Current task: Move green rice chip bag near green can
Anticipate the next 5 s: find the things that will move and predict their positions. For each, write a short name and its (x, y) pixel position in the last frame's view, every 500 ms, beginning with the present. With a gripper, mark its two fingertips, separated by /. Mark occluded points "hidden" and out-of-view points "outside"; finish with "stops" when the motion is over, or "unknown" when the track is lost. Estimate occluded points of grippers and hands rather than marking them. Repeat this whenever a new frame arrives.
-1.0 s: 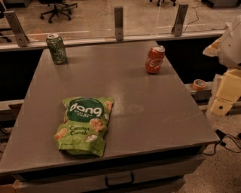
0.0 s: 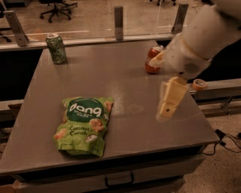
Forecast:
green rice chip bag: (84, 126) (84, 126) (84, 126) (84, 126) (84, 126) (84, 126) (84, 129) (85, 128) (84, 116) (88, 86) (86, 84)
robot gripper: (150, 63)/(161, 120) (114, 72)/(129, 126) (110, 72)/(128, 125) (85, 81)/(118, 129) (74, 92)/(117, 136) (70, 101)/(116, 140) (68, 107)/(113, 142) (73, 108)/(105, 133) (81, 102)/(96, 116) (88, 68)/(98, 81) (85, 66)/(96, 80)

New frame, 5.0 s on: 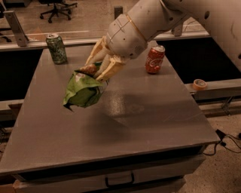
green rice chip bag: (86, 84) (82, 70) (80, 65) (79, 66) (78, 66) (75, 63) (72, 61) (71, 61) (72, 61) (74, 62) (76, 62)
robot gripper: (85, 66)/(96, 80) (81, 53)/(90, 66) (79, 49)/(87, 62) (77, 51)/(85, 62) (76, 52)/(83, 63) (75, 49)/(79, 61) (72, 48)/(76, 59) (71, 48)/(75, 59) (68, 44)/(75, 62) (74, 31)/(82, 65) (79, 18)/(88, 69)

